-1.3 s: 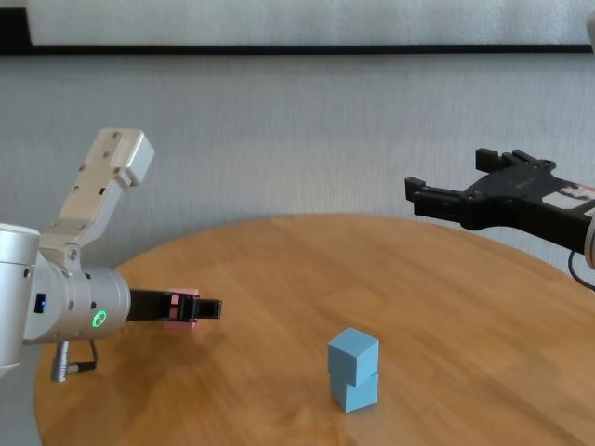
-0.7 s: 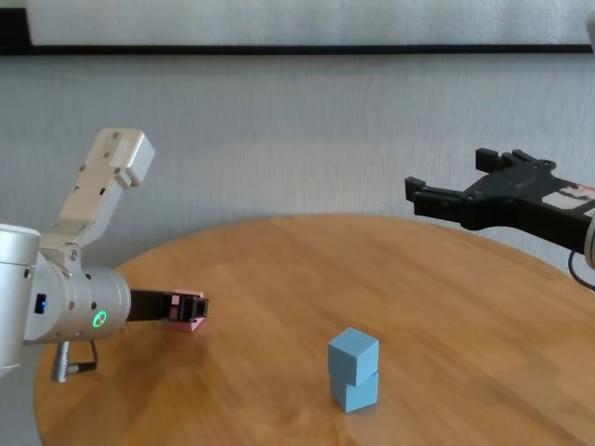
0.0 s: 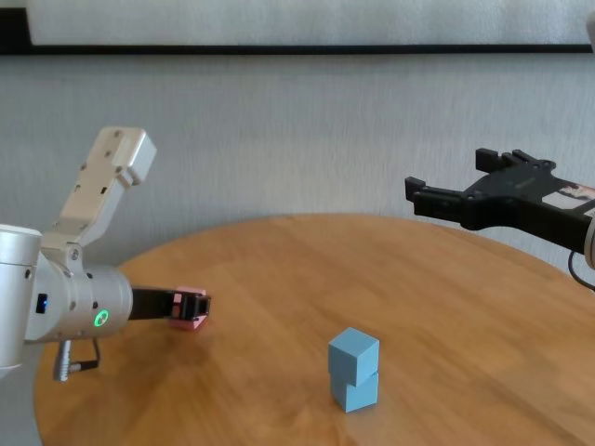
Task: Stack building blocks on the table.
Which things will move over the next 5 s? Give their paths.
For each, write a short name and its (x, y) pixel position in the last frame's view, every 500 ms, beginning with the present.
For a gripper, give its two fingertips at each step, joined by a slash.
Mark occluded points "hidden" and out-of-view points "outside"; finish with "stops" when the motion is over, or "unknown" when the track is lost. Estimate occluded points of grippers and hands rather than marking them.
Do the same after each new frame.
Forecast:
pink cube: (189, 308) (226, 298) (263, 288) (297, 283) (320, 299) (339, 314) (346, 320) (350, 325) (342, 324) stops
robot's left gripper: (175, 288)/(200, 292) (205, 267)/(231, 273) (245, 262)/(273, 270) (277, 266)/(306, 275) (303, 282)/(333, 292) (317, 294)/(347, 305) (327, 301)/(356, 311) (326, 310)/(355, 320) (319, 313)/(348, 323) (317, 313)/(349, 324) (310, 309)/(359, 326)

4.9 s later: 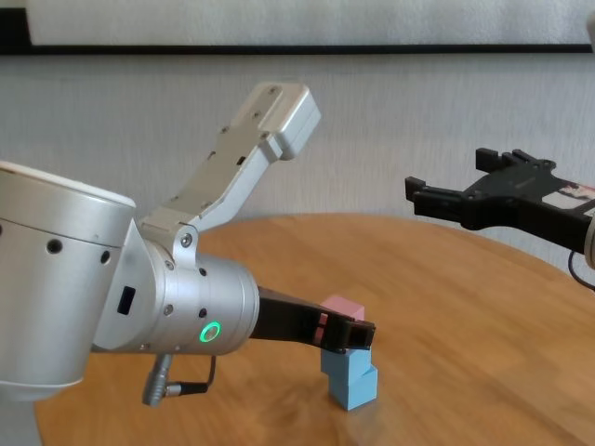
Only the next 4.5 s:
robot's left gripper: (312, 311)/(356, 327) (298, 292)/(364, 315) (279, 254)/(354, 275) (230, 203)/(310, 216) (175, 178)/(257, 186) (150, 172)/(233, 178) (153, 172)/(236, 180) (162, 173)/(245, 182) (166, 172)/(249, 182) (166, 171)/(249, 181)
robot's right gripper: (405, 181)/(469, 156) (405, 181)/(469, 156) (405, 181)/(469, 156) (403, 180)/(467, 155) (386, 164)/(450, 141) (369, 150)/(435, 127) (378, 157)/(445, 134) (401, 168)/(471, 145) (410, 169)/(481, 146) (410, 170)/(480, 147)

